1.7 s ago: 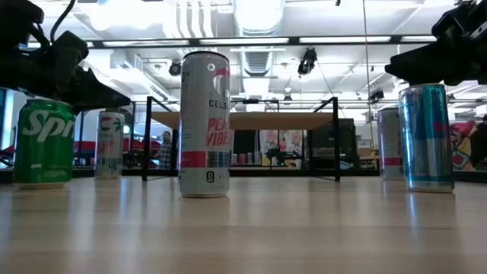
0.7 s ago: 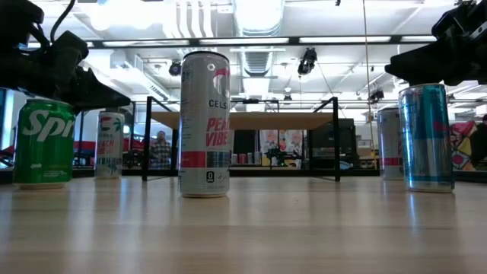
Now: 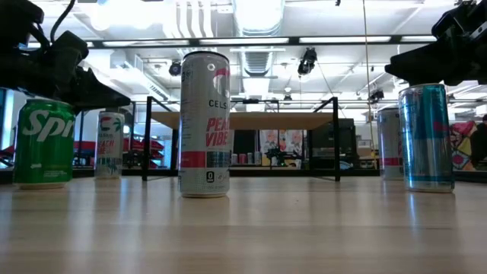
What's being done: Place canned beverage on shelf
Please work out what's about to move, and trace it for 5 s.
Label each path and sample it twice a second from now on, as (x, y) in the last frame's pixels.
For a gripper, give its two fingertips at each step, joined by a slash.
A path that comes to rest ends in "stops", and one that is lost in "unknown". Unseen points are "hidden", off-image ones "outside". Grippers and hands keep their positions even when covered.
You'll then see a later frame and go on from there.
robot's left gripper: (130, 103)/(130, 103) (130, 103)/(130, 103) (130, 103)/(130, 103) (130, 103)/(130, 103) (131, 99)/(131, 99) (133, 59)/(133, 59) (120, 50)/(132, 46) (114, 70)/(134, 69) (95, 98)/(113, 89) (79, 96)/(95, 89) (45, 102)/(63, 103)
robot's right gripper: (390, 78)/(386, 83) (390, 78)/(386, 83) (390, 78)/(386, 83) (386, 78)/(383, 83) (382, 89)/(379, 97) (373, 88)/(379, 101) (364, 73)/(374, 85) (350, 64)/(365, 71) (343, 64)/(359, 66) (336, 72)/(350, 73) (324, 75)/(338, 75)

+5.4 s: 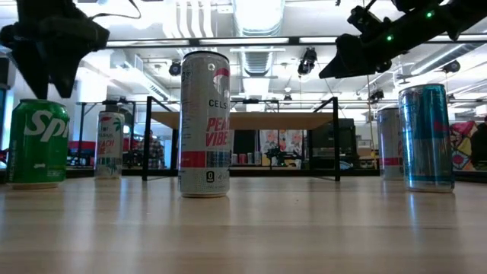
green Sprite can: (38, 143) (39, 143) (46, 142) (74, 121) (124, 85) (181, 47) (196, 70) (187, 84) hidden hidden hidden
robot's left gripper: (44, 99)/(67, 99) (30, 120)/(52, 120) (40, 125)/(55, 124) (67, 104)/(77, 99) (119, 58)/(126, 52) (174, 38)/(183, 32) (189, 59)/(195, 58) (179, 76)/(184, 75) (185, 94)/(189, 93) (191, 91)/(195, 89) (189, 84)/(194, 81)
robot's right gripper: (319, 78)/(333, 78) (319, 82)/(333, 82) (320, 85)/(335, 85) (321, 87)/(335, 87) (321, 86)/(335, 87) (323, 92)/(336, 92) (323, 92)/(336, 92) (325, 99)/(340, 97) (322, 107)/(338, 105) (316, 99)/(331, 98) (315, 99)/(330, 97)

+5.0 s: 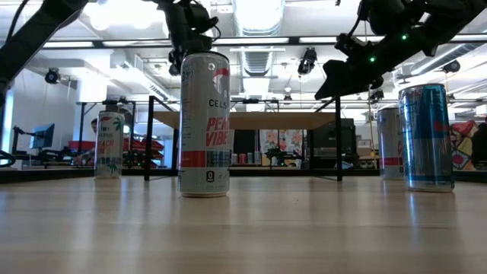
robot's left gripper: (189, 84)/(194, 81) (178, 63)/(189, 59) (185, 28)/(196, 21) (167, 52)/(179, 50) (151, 91)/(162, 80) (103, 85)/(92, 50) (28, 61)/outside outside outside outside outside
robot's right gripper: (315, 99)/(330, 97) (315, 98)/(329, 96) (314, 99)/(327, 97) (331, 91)/(342, 93) (339, 84)/(341, 96) (331, 73)/(333, 87) (330, 72)/(331, 85) (327, 86)/(329, 98) (326, 93)/(329, 104) stops

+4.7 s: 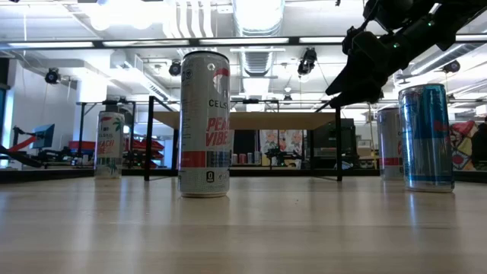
green Sprite can: hidden (0, 161) (54, 163) (109, 164) (151, 165) (137, 165) (96, 165) (69, 159) (113, 130) (135, 104) (158, 78)
robot's left gripper: outside outside (34, 113)/(91, 86) (73, 144)/(130, 120) (108, 143)/(158, 122) (119, 164)/(170, 141) (93, 176)/(140, 169) (94, 166)/(128, 167) (135, 106)/(161, 101) (167, 38)/(192, 41) (180, 35)/(206, 42)
robot's right gripper: (326, 94)/(330, 106) (325, 93)/(329, 105) (327, 96)/(331, 109) (327, 97)/(332, 110) (329, 100)/(333, 112) (332, 103)/(336, 115) (332, 103)/(336, 115) (327, 98)/(332, 110) (321, 40)/(312, 64) (318, 15)/(303, 46) outside/(241, 24)

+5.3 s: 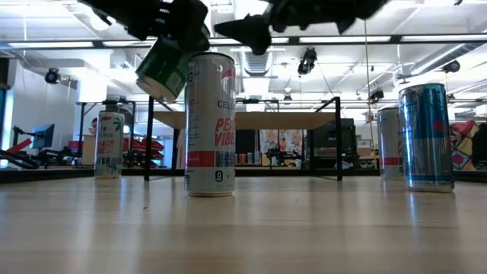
green Sprite can: (172, 62) (181, 47) (190, 31) (199, 15) (205, 14) (211, 12) (227, 17) (245, 16) (252, 7) (250, 2) (246, 0)
robot's left gripper: (181, 34)/(207, 43) (191, 9)/(218, 18) (201, 7)/(227, 12) (204, 2)/(231, 5) (207, 1)/(235, 3) (208, 2)/(237, 3) outside (195, 25)/(216, 22) (221, 9)/outside (231, 11)/outside (235, 5)/outside
robot's right gripper: outside/(213, 28) outside/(216, 7) outside/(234, 17) outside/(229, 11) outside/(215, 24) outside/(213, 20) outside/(231, 24) outside/(239, 7) outside outside outside

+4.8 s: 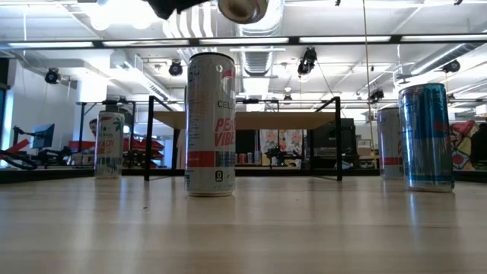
green Sprite can: (246, 0) (248, 1) (249, 2) (251, 3) (243, 9) (204, 40) (182, 62) (191, 74) (195, 87) (194, 88) (191, 89)
robot's left gripper: outside (257, 6)/outside (275, 9)/outside (269, 10)/outside (269, 11)/outside (225, 46)/(239, 37) (184, 68)/(197, 58) (199, 88)/(211, 84) (200, 100)/(215, 97) (183, 77)/(198, 74) (168, 74)/(182, 70)
robot's right gripper: outside outside outside outside outside outside outside/(248, 8) outside/(266, 2) (284, 2)/(285, 17) (264, 40)/(269, 51) (251, 64)/(258, 73)

